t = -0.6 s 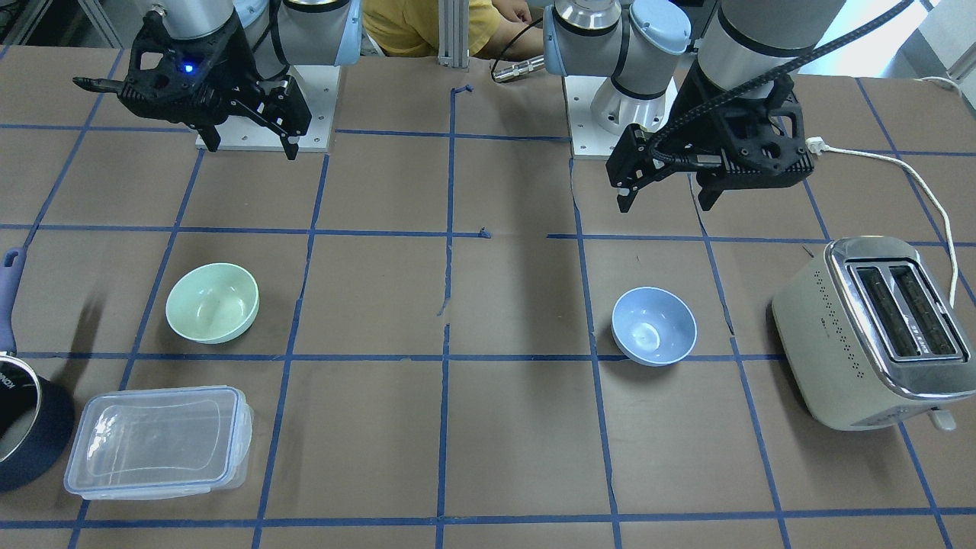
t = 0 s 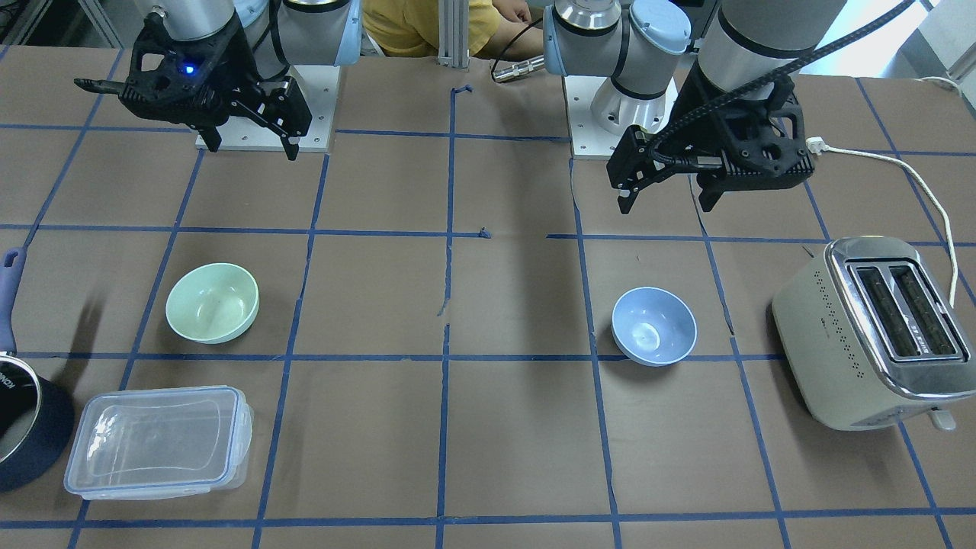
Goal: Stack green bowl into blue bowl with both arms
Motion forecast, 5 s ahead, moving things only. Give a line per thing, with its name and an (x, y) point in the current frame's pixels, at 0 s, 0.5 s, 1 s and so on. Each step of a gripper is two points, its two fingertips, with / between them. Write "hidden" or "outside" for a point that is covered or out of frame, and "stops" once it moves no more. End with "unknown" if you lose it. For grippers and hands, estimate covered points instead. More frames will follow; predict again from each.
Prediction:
green bowl: (212, 302) (212, 302) (212, 302) (212, 302) (212, 302) (212, 302) (212, 302) (212, 302) (212, 302) (206, 307) (193, 318)
blue bowl: (654, 326) (654, 326) (654, 326) (654, 326) (654, 326) (654, 326) (654, 326) (647, 328) (637, 330) (603, 334) (538, 342)
robot's left gripper: (702, 202)/(628, 206) (705, 203)/(631, 208) (707, 204)/(632, 209) (708, 203)/(633, 208) (711, 209)/(637, 212) (738, 269)/(675, 270) (725, 301)/(670, 302) (709, 312)/(670, 313) (684, 321)/(674, 321) (637, 321)/(635, 321) (532, 312)/(530, 312)
robot's right gripper: (293, 156)/(221, 148) (290, 158)/(219, 149) (277, 163)/(206, 154) (268, 174)/(194, 164) (268, 177)/(195, 167) (273, 208)/(202, 199) (274, 272)/(206, 265) (261, 316)/(199, 312) (274, 330)/(215, 331) (270, 324)/(223, 326) (242, 327)/(237, 327)

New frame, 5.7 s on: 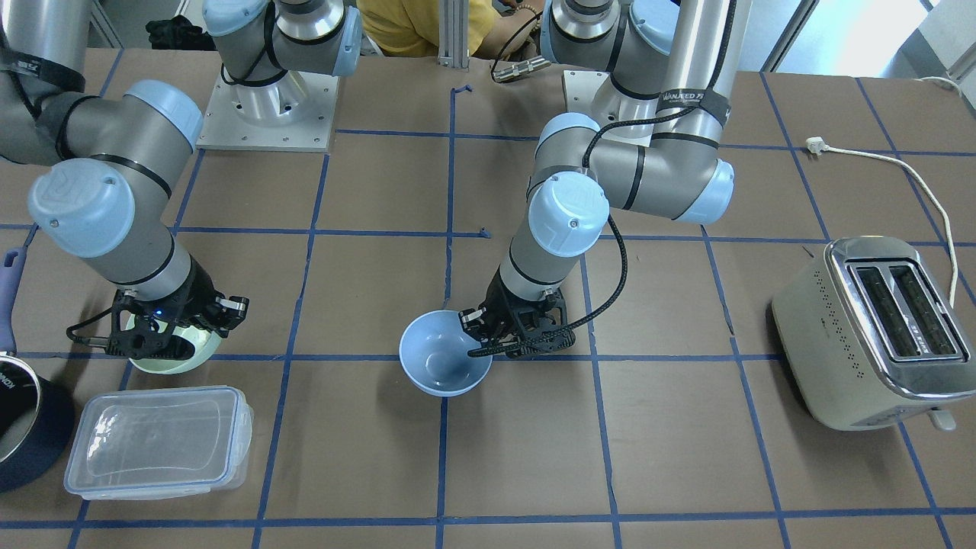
green bowl: (174, 334) (221, 343) (268, 352) (317, 359) (376, 350) (428, 344) (433, 350) (438, 356) stops
robot's left gripper: (484, 341)/(482, 341) (505, 344)/(481, 348) (631, 307)/(574, 307) (681, 224)/(618, 223) (686, 218)/(621, 217) (690, 217)/(625, 216) (690, 217)/(624, 217) (689, 216)/(623, 215) (688, 214)/(622, 214) (689, 215)/(621, 215) (695, 222)/(626, 221)
robot's right gripper: (228, 334)/(225, 334) (258, 337)/(255, 337) (306, 344)/(303, 344) (402, 369)/(399, 369) (461, 359)/(458, 358) (474, 356)/(471, 355) (483, 360)/(461, 353) (496, 369)/(438, 354) (399, 356)/(329, 345) (321, 277)/(251, 272) (308, 209)/(236, 209)

